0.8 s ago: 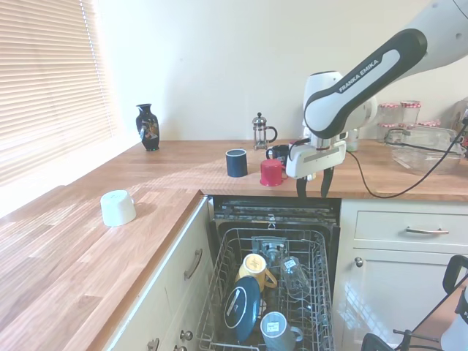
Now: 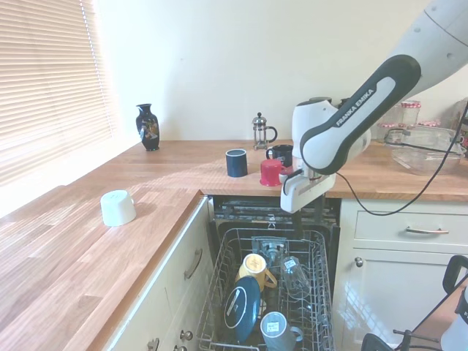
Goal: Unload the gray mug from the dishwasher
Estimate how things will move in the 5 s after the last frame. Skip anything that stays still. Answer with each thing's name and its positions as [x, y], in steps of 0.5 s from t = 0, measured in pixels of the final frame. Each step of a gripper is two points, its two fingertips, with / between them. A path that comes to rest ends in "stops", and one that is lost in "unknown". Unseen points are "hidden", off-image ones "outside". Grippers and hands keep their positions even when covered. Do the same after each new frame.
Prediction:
gray mug: [279, 333] [279, 333] [279, 333] [279, 333] [279, 333] [279, 333] [279, 333] [277, 333] [276, 333] [271, 327] [272, 291]
robot gripper: [299, 236]/[318, 222] [301, 281]/[316, 260] [299, 316]/[309, 291] [298, 342]/[303, 314] [296, 349]/[301, 325] [295, 350]/[298, 329] [295, 350]/[297, 329] [293, 348]/[294, 332] [290, 344]/[291, 337] [286, 334]/[287, 328] [287, 300]/[288, 295]

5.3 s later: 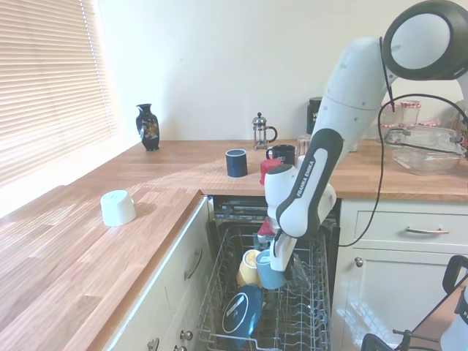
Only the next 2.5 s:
gray mug: [272, 269] [286, 218] [308, 186] [326, 174] stops
robot gripper: [287, 280]/[289, 275] [300, 232]/[303, 228] [321, 200]/[324, 197] [337, 187]/[341, 185] stops

